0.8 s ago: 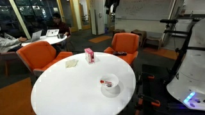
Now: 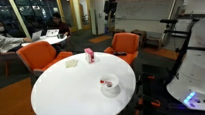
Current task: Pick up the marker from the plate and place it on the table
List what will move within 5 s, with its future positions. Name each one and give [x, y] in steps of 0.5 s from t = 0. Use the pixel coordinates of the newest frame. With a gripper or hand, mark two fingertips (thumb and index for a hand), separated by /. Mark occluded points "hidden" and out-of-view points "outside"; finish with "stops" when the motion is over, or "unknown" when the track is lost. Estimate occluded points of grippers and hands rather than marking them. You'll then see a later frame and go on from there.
red and white marker: [106, 82] [106, 82] [106, 82] [106, 82] [106, 82] [106, 82] [106, 82] [104, 80] [101, 77] [98, 74] [93, 80]
hand (person in grey) on the left: [29, 39]/[32, 41] [29, 39]/[32, 41] [29, 40]/[31, 41] [27, 35]/[29, 34] [25, 32]/[27, 30] [26, 35]/[29, 34] [27, 37]/[30, 37] [28, 38]/[31, 38] [29, 39]/[33, 39] stops
hand (person in dark red) on the right: [64, 34]/[63, 36] [64, 34]/[63, 36] [64, 34]/[63, 36] [64, 34]/[63, 36] [64, 34]/[63, 36] [64, 34]/[63, 36] [64, 34]/[63, 36] [63, 31]/[62, 31] [62, 25]/[60, 25] [60, 20]/[58, 19] [59, 20]/[59, 19]
gripper: [111, 18]/[106, 20] [107, 45]/[107, 48] [103, 59]/[108, 64] [106, 67]/[111, 74] [109, 72]/[114, 79] [107, 75]/[111, 81] [106, 80]/[109, 84] [108, 83]/[109, 84] [108, 75]/[109, 77] [101, 72]/[103, 73] [93, 80]/[95, 80]

